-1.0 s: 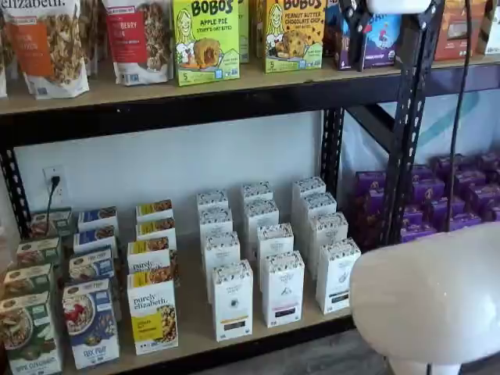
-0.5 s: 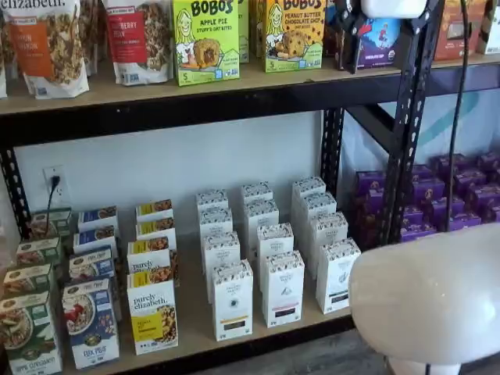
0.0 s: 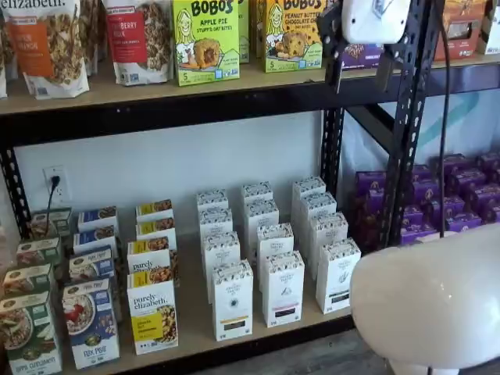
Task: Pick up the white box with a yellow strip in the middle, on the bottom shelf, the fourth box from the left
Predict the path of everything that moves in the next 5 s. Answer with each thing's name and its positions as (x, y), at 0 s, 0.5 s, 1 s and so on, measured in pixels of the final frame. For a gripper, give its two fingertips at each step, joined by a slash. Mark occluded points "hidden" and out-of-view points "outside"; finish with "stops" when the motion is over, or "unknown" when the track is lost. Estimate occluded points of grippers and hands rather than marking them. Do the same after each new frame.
gripper: (334, 86)/(380, 84) (318, 111)/(362, 109) (304, 137)/(346, 135) (298, 168)/(340, 162) (291, 196)/(330, 189) (283, 212)/(321, 205) (269, 227)/(305, 219) (258, 234)/(293, 227) (251, 237)/(285, 231) (249, 240)/(282, 233) (251, 251)/(283, 243)

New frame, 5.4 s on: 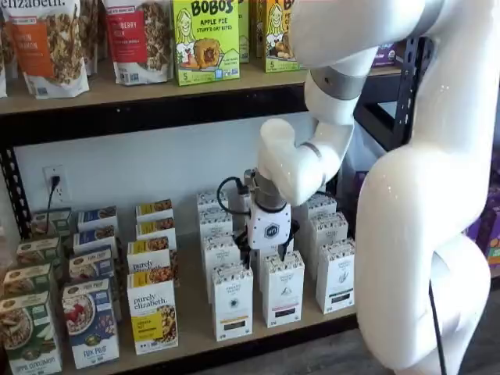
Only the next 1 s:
gripper: (249, 260)/(280, 253) (244, 267)/(275, 260) (241, 268)/(271, 261)

